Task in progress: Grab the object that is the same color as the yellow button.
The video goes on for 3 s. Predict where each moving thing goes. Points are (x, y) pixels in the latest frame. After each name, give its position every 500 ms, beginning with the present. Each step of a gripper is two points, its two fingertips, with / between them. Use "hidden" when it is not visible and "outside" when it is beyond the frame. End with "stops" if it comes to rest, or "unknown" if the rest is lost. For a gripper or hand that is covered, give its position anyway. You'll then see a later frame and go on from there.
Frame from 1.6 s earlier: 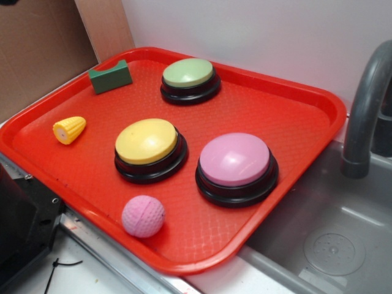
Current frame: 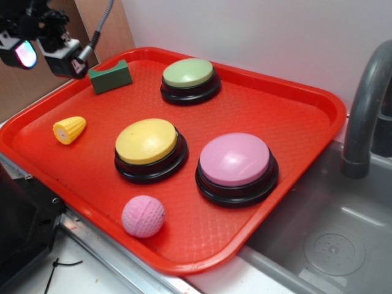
yellow toy corn: (69, 130) (69, 130) (69, 130) (70, 130) (68, 121) (62, 87) (58, 40)
robot's right gripper: (33, 67)/(75, 74) (47, 96)/(88, 105) (41, 114)/(84, 122) (51, 130)/(89, 137) (53, 133)/(82, 137) (55, 95)/(86, 99) (51, 23)/(82, 22)

